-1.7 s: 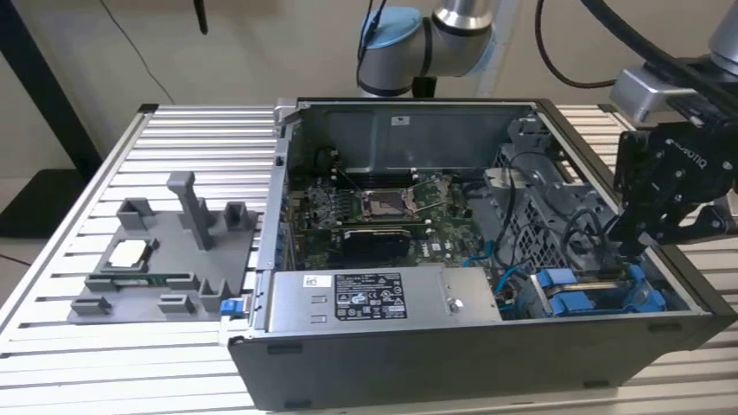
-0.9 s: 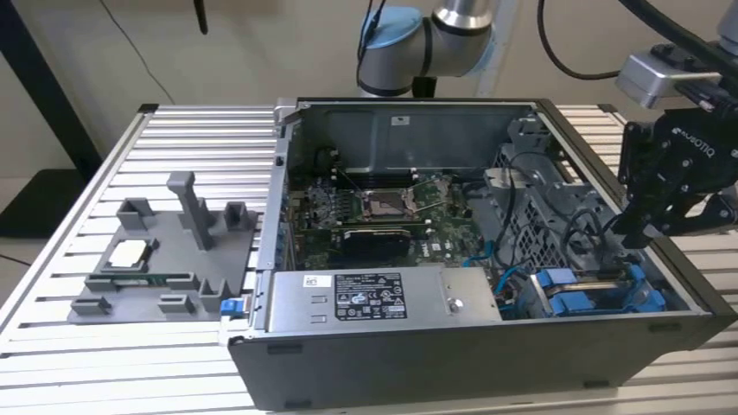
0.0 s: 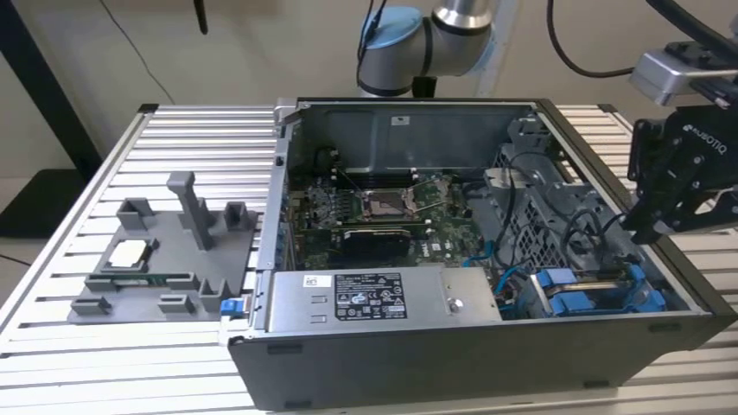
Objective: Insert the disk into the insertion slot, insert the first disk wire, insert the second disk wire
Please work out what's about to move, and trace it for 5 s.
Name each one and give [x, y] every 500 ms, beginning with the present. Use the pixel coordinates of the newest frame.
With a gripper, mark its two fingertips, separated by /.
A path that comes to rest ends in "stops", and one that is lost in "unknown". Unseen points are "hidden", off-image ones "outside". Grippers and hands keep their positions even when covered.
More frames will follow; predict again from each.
gripper: [633, 228]/[644, 240] [639, 225]/[649, 237] [641, 222]/[652, 234] [643, 219]/[653, 231] [643, 217]/[654, 229] [643, 219]/[653, 231] [641, 221]/[651, 233] [636, 222]/[645, 232] stops

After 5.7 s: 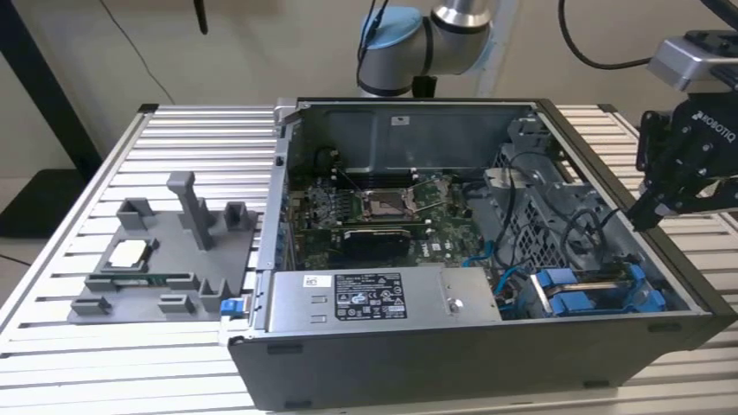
black disk wire: [597, 228] [594, 226] [588, 223] [582, 221] [581, 223] [579, 225] [577, 227] [575, 229] stops
gripper: [639, 218]/[643, 223] [633, 216]/[637, 220] [621, 215]/[625, 220] [609, 215]/[612, 220] [595, 216]/[598, 220] [590, 216]/[593, 221] [593, 223]/[597, 228] [596, 233]/[600, 238] [590, 229]/[593, 234] [590, 230]/[593, 235] [590, 237]/[593, 242]

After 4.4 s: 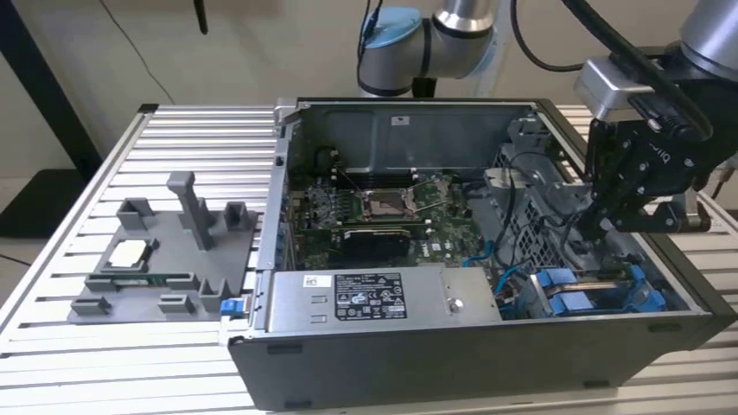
gripper: [589, 229]/[592, 234] [590, 236]/[593, 241] [589, 243]/[592, 248] [589, 249]/[592, 254] [589, 253]/[592, 258] [590, 256]/[592, 261] [593, 258]/[596, 263] [594, 259]/[597, 264] [593, 260]/[596, 265] stops

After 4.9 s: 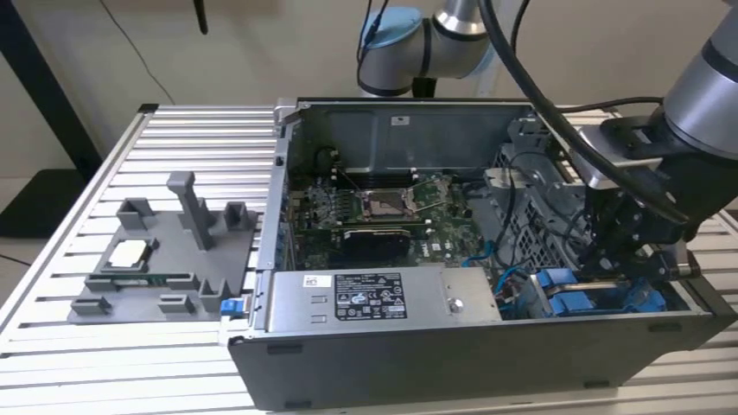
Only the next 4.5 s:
gripper: [591, 264]/[594, 269] [589, 262]/[595, 272] [594, 252]/[601, 263] [598, 246]/[605, 257] [602, 241]/[609, 253] [606, 241]/[614, 253] [612, 233]/[620, 245] [618, 224]/[626, 236] stops

